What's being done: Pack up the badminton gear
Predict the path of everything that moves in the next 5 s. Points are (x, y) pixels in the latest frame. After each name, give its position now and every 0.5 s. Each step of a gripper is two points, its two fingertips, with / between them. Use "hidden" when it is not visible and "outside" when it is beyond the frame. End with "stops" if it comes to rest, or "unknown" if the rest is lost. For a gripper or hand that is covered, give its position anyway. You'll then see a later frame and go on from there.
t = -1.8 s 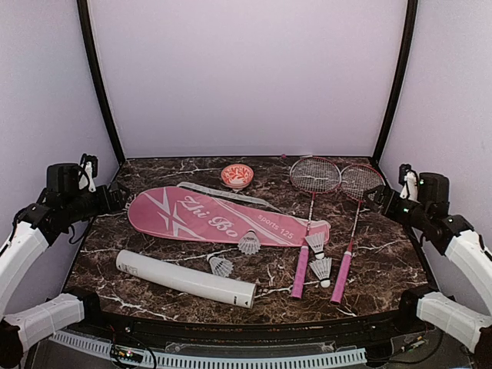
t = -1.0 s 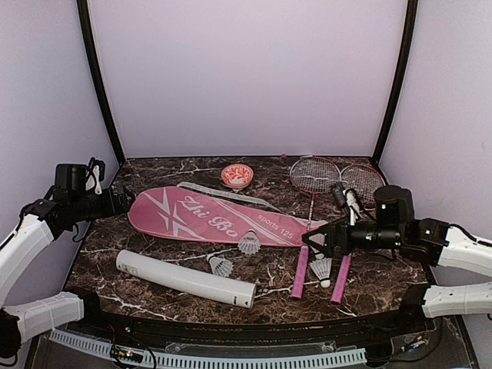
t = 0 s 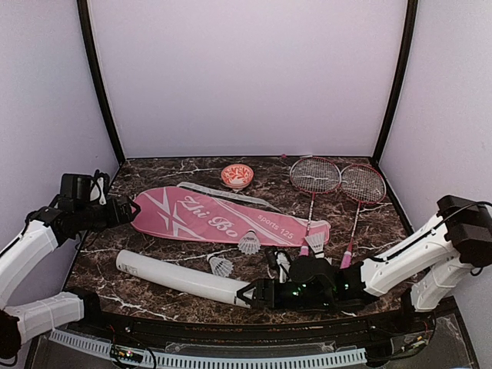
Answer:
white shuttlecock tube: (185, 278) (182, 273) (178, 269) (176, 272) (175, 277) (177, 272) (177, 273) (176, 274) stops
clear round tube lid: (253, 296) (248, 290) (243, 283) (241, 287) (240, 292) (242, 286) (242, 287) (241, 289) (240, 294) (238, 299) (239, 294)
white shuttlecock: (220, 265) (222, 261) (225, 256) (225, 251) (225, 247) stops
robot's left gripper: (116, 217)/(140, 209) (121, 198)/(144, 195) (166, 197)/(181, 215) (199, 253)/(201, 289) (208, 280)/(205, 313) (211, 271)/(210, 305) (209, 261)/(209, 296) (209, 269)/(208, 303) (211, 275)/(209, 302) (211, 278)/(208, 307) (211, 277)/(209, 303)
robot's right gripper: (238, 294)/(256, 296) (221, 288)/(239, 288) (240, 261)/(259, 264) (274, 251)/(293, 256) (279, 252)/(298, 257) (276, 256)/(296, 261) (273, 258)/(294, 262) (269, 259)/(290, 263) (268, 259)/(288, 263) (268, 259)/(288, 263) (271, 256)/(291, 262)

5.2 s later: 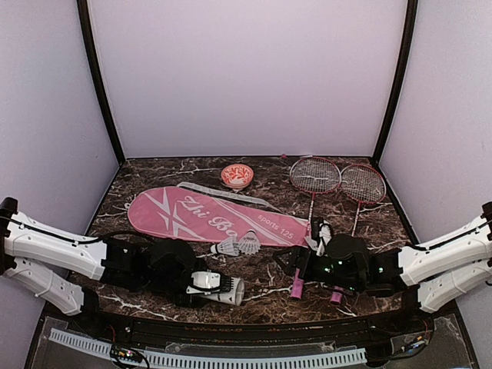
white shuttlecock tube: (177, 277) (176, 265) (179, 264) (178, 262) (178, 262) (180, 263) (180, 261) (177, 259) (175, 256) stops
clear round tube lid: (239, 291) (231, 274) (236, 273) (235, 271) (235, 271) (238, 272) (243, 270) (247, 265) (261, 267) (269, 279) (257, 293)
robot's left gripper: (211, 272)/(209, 299) (206, 253)/(209, 283) (208, 254)/(211, 281) (207, 252)/(210, 279) (206, 252)/(210, 278) (209, 254)/(212, 280) (209, 250)/(213, 276) (205, 250)/(209, 275) (202, 244)/(207, 270) (199, 245)/(204, 271) (198, 245)/(203, 270)
robot's right gripper: (274, 254)/(294, 260) (281, 239)/(299, 242) (253, 262)/(268, 256) (239, 269)/(247, 266) (241, 267)/(241, 267) (245, 269)/(246, 269) (252, 264)/(252, 264) (258, 263)/(258, 263) (277, 255)/(277, 255) (281, 283)/(281, 282) (269, 295)/(270, 295)

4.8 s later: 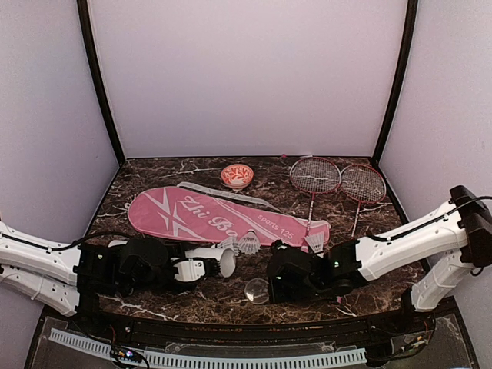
white shuttlecock: (316, 244) (316, 244) (316, 244) hidden (316, 244) (316, 244) (316, 246) (316, 246) (318, 238) (320, 225) (303, 226)
robot's right gripper: (270, 289)/(270, 289) (268, 297)/(268, 297) (263, 294)/(277, 292) (274, 259)/(296, 259) (311, 237)/(335, 239) (312, 217)/(334, 220) (315, 228)/(332, 230) (320, 233)/(322, 233) (328, 221)/(328, 221) (332, 211)/(332, 211) (309, 209)/(309, 209)

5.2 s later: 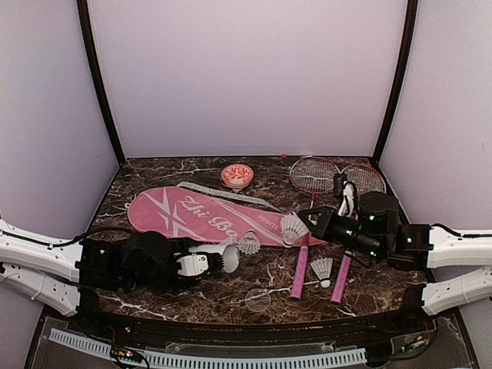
white shuttlecock: (293, 229) (279, 241) (271, 242) (262, 244) (254, 246) (250, 258) (248, 251) (245, 244) (239, 248) (233, 254) (227, 253)
robot's right gripper: (300, 213)/(300, 214) (285, 225)/(285, 225) (277, 231)/(277, 231) (268, 230)/(268, 231) (262, 230)/(262, 230) (256, 243)/(256, 243) (259, 241)/(259, 241) (258, 222)/(258, 222) (247, 234)/(247, 234) (242, 251)/(242, 251) (233, 252)/(234, 252)

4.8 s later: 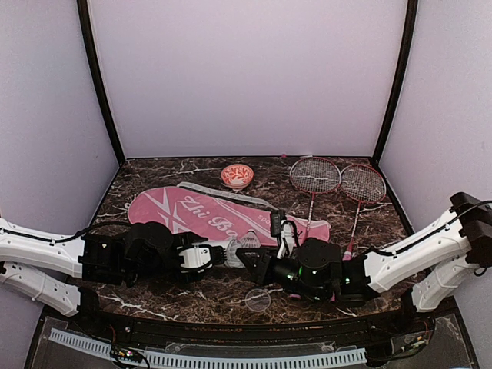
robot's right gripper: (236, 253)/(237, 253) (229, 255)/(230, 255) (222, 257)/(223, 257) (219, 259)/(219, 259) (221, 259)/(227, 258) (230, 252)/(244, 249) (240, 248)/(260, 244) (284, 217)/(311, 218) (319, 234)/(345, 240) (322, 253)/(342, 258) (319, 258)/(330, 261)

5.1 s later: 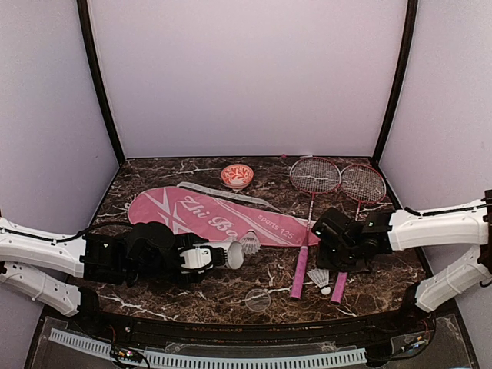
white shuttlecock: (320, 280) (317, 289) (319, 288) (320, 281) (313, 264) (295, 245) (266, 249) (250, 259) (245, 258) (240, 260) (234, 264)
robot's right gripper: (318, 261)/(328, 263) (313, 276)/(325, 277) (323, 280)/(327, 280) (328, 275)/(328, 275) (320, 260)/(320, 260) (299, 239)/(299, 240) (270, 241)/(270, 241) (253, 252)/(253, 252) (255, 243)/(255, 243) (245, 254)/(245, 254) (240, 260)/(240, 260)

